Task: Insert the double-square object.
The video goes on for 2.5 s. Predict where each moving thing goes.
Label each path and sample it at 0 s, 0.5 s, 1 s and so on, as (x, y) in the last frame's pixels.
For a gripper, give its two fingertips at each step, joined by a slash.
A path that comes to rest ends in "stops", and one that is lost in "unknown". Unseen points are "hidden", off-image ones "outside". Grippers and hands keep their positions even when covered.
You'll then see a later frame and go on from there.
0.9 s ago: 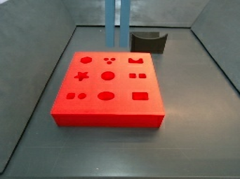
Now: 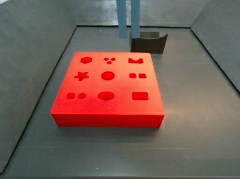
blue double-square peg: (128, 0) (139, 23) (144, 43) (143, 44) (139, 45) (135, 58)
robot gripper: outside outside (131, 37)/(157, 37) (131, 38)/(156, 37) (127, 38)/(152, 38) (124, 52)/(147, 52)

